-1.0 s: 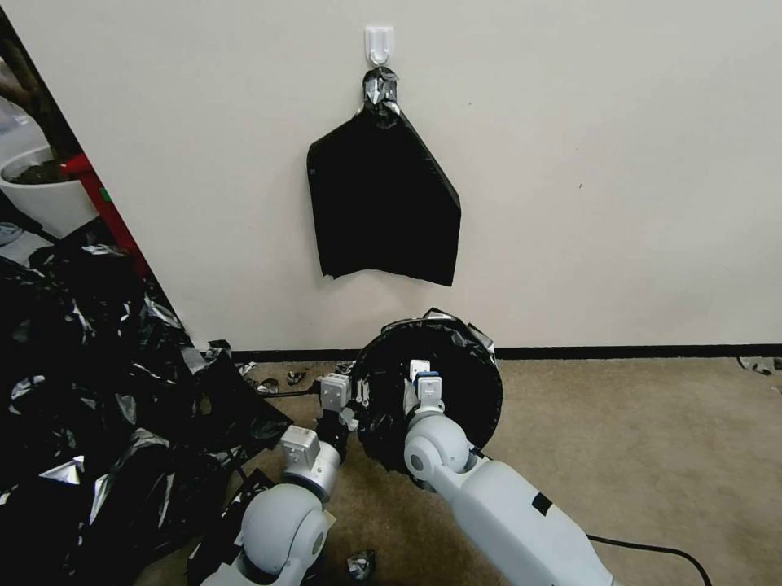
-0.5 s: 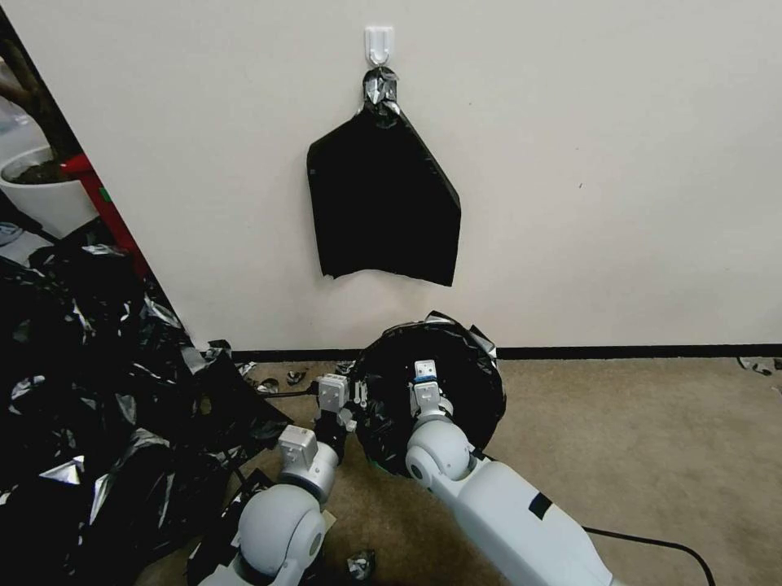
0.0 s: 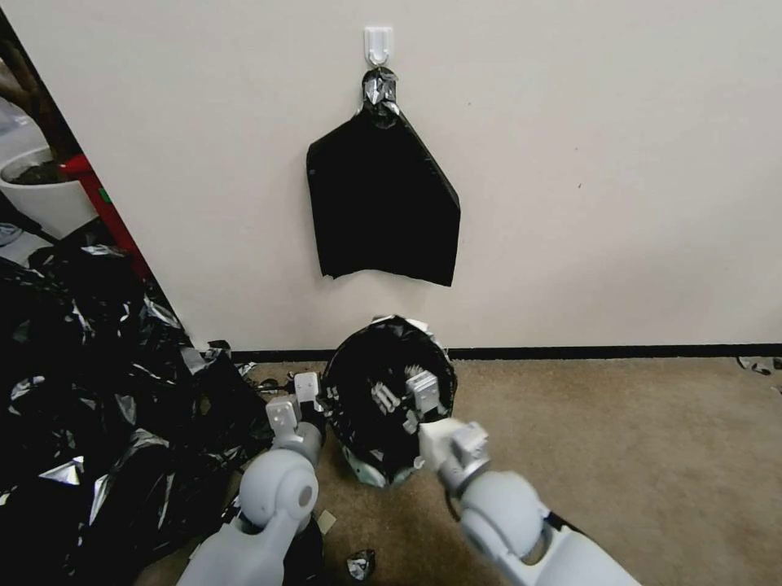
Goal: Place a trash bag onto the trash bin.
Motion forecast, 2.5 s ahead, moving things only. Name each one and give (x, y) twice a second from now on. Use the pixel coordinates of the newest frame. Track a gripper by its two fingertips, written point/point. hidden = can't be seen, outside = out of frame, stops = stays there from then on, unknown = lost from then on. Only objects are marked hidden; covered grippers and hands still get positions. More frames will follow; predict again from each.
trash bin lined with black bag: (390, 403) (386, 417) (383, 430) stops
robot's left gripper: (334, 379)/(335, 378) (329, 420)/(335, 418) (288, 384)/(319, 374) (238, 293)/(291, 298) (238, 295)/(291, 298) unknown
robot's right gripper: (387, 353)/(365, 364) (458, 297)/(401, 313) (504, 300)/(448, 300) (576, 302)/(513, 302) (574, 302)/(511, 302) unknown

